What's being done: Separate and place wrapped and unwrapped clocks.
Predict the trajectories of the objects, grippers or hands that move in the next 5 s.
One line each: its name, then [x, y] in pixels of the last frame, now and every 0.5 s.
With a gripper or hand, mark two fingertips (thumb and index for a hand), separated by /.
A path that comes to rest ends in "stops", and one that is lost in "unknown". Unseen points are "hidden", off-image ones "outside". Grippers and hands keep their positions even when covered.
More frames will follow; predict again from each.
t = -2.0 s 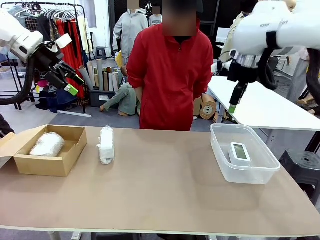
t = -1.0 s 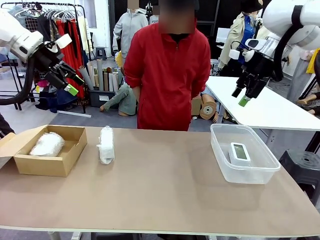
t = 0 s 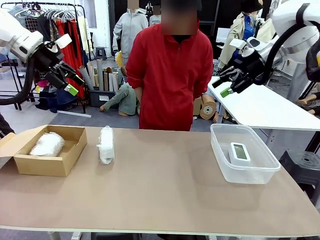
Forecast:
hand on the left: outside outside outside outside [133, 124]/[130, 125] [126, 127]/[122, 128] [119, 111]/[114, 115] [122, 110]/[114, 118] [123, 115]/[114, 124] [118, 113]/[110, 122] [117, 112]/[109, 121]
hand on the right: outside outside outside outside outside outside [194, 133]/[197, 138] [194, 133]/[196, 138] [194, 133]/[196, 138] [190, 133]/[193, 138] [186, 133]/[189, 138]
robot's left gripper: [76, 93]/[82, 84] [76, 93]/[82, 84] [76, 93]/[82, 84] [76, 93]/[82, 84] [76, 93]/[82, 84] [76, 93]/[82, 84] [76, 93]/[82, 84] [76, 93]/[82, 84] [76, 93]/[82, 84] [76, 93]/[82, 84] [89, 92]/[88, 82]
robot's right gripper: [214, 86]/[222, 94] [222, 82]/[228, 90] stops

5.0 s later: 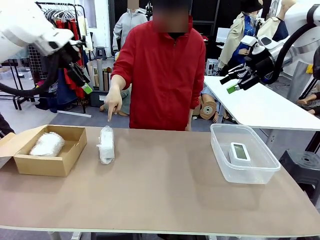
hand on the left: [117, 112]/[109, 121] [117, 113]/[111, 122] [118, 113]/[113, 122] [119, 113]/[112, 122] [120, 113]/[112, 121] [122, 113]/[114, 121] [122, 113]/[115, 120] [122, 113]/[116, 119] [122, 115]/[115, 118] [127, 113]/[121, 116] [130, 114]/[124, 116]
robot's left gripper: [89, 92]/[88, 82] [96, 102]/[91, 92] [98, 104]/[93, 94] [99, 107]/[90, 97] [113, 122]/[96, 116] [116, 123]/[99, 118] [112, 122]/[93, 119] [115, 128]/[96, 129] [116, 137]/[97, 138] [115, 144]/[98, 144] [112, 146]/[102, 146]

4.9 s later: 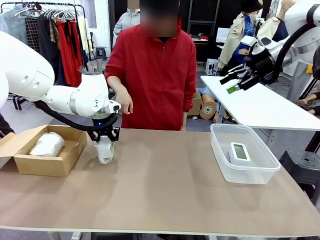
bubble-wrapped clock: [106, 145] [107, 141] [110, 124] [113, 97] [115, 85] [115, 80] stops
hand on the left: [131, 112]/[126, 114] [122, 124]/[118, 126] outside outside outside outside outside outside outside outside outside
robot's left gripper: [112, 147]/[102, 147] [114, 140]/[104, 140] [118, 124]/[107, 123] [124, 100]/[113, 97] [122, 82]/[111, 78] stops

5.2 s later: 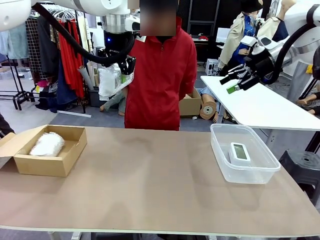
bubble-wrapped clock: [115, 80] [108, 80] [87, 91] [62, 99] [48, 105] [44, 106] [34, 107] [28, 120] [38, 127] [53, 131] [59, 136]
robot's left gripper: [123, 82]/[113, 78] [115, 84]/[104, 79] [97, 94]/[86, 89] [73, 101]/[60, 96] [58, 102]/[44, 98] [60, 103]/[47, 99] [44, 104]/[29, 102] [35, 116]/[21, 114] [49, 125]/[36, 123] [62, 126]/[50, 125] [68, 132]/[57, 132]

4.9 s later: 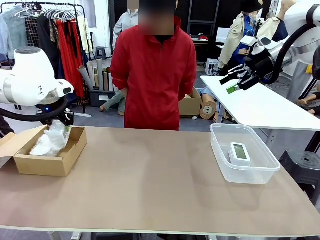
bubble-wrapped clock: [59, 135] [61, 139] [61, 141] [62, 143] [62, 146] [63, 147] [64, 145] stops
robot's left gripper: [67, 131]/[56, 130] [69, 135]/[57, 134] [69, 136]/[57, 136] [70, 141]/[58, 141] [70, 146]/[59, 146] [70, 148]/[59, 148] [73, 145]/[55, 146] [74, 137]/[54, 137] [75, 132]/[55, 131] stops

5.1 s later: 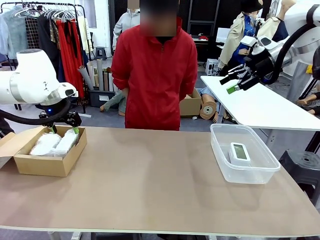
robot's left gripper: [76, 132]/[56, 132] [97, 116]/[84, 121] [86, 108]/[82, 116] [84, 106]/[84, 102] [90, 107]/[89, 102] [79, 108]/[85, 101] [80, 100]/[88, 90] [84, 94]/[91, 84] [86, 93]/[92, 82] stops

